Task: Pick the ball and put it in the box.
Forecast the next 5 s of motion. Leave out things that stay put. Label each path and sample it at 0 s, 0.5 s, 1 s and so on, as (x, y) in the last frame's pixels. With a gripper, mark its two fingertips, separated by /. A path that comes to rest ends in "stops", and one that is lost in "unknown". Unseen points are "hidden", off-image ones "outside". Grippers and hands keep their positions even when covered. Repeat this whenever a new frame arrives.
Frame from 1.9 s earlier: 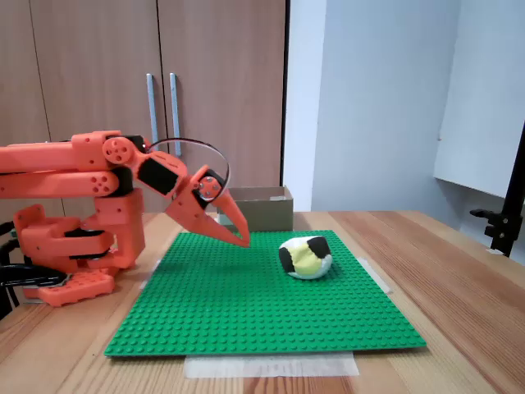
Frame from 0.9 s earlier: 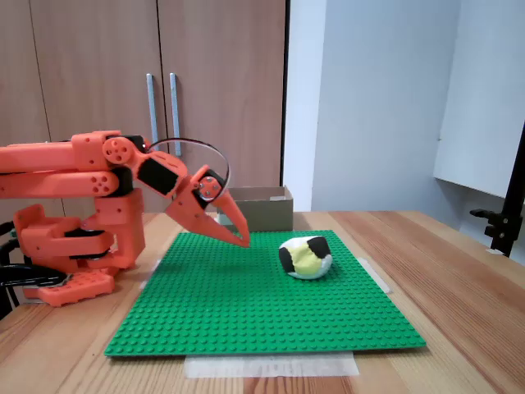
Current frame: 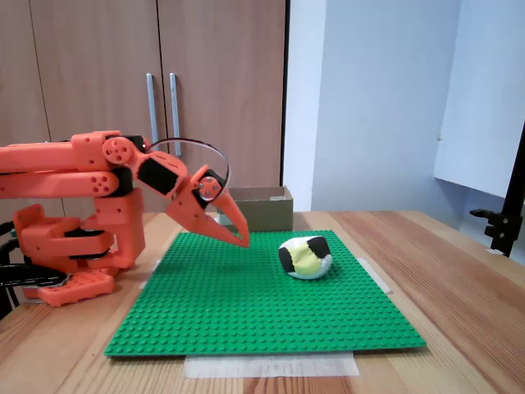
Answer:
gripper: (241, 264)/(241, 264) (241, 265)/(241, 265) (241, 265)/(241, 265) (243, 264)/(243, 264) (248, 248)/(248, 248) (262, 223)/(262, 223) (281, 206)/(281, 206) (296, 207)/(296, 207) (304, 213)/(304, 213) (303, 228)/(307, 227) (299, 230)/(335, 225)

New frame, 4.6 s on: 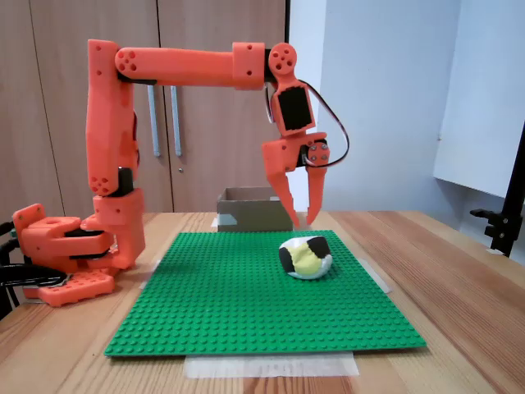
soft black, white and yellow ball: (305, 258) (305, 258) (305, 258) (304, 258) (304, 258) (304, 258) (299, 237) (295, 217) (291, 195) (288, 171) (279, 157)
gripper: (303, 229)/(311, 228) (294, 233)/(332, 229) (285, 244)/(325, 242) (285, 258)/(325, 255) (291, 262)/(325, 257) (292, 263)/(320, 259) (294, 258)/(299, 257) (292, 234)/(296, 233) (292, 193)/(296, 191) (291, 166)/(294, 164) (279, 155)/(282, 153)

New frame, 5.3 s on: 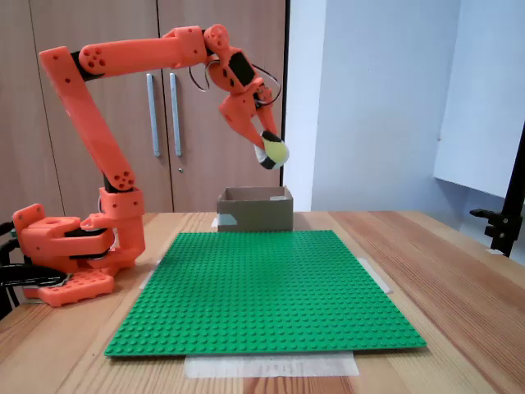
soft black, white and yellow ball: (272, 151) (262, 159) (253, 165) (253, 168) (253, 172) (253, 175) (253, 209) stops
gripper: (272, 149)/(274, 147) (260, 156)/(262, 154) (252, 163)/(254, 161) (252, 167)/(253, 165) (251, 164)/(253, 163) (251, 164)/(257, 158) (250, 166)/(259, 156) (251, 167)/(257, 161) (256, 153)/(256, 153) (269, 151)/(269, 151) (276, 162)/(276, 161)

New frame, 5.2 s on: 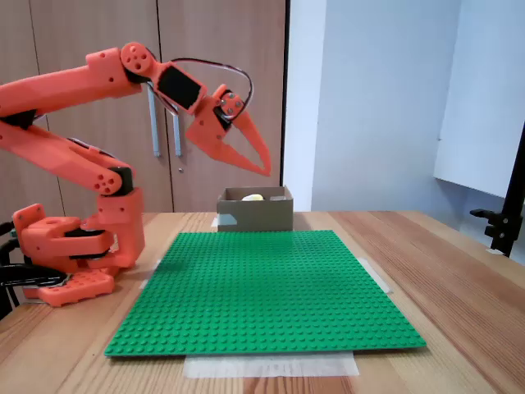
gripper: (272, 172)/(272, 172) (257, 216)/(257, 215) (244, 251)/(244, 251) (238, 268)/(238, 268) stops

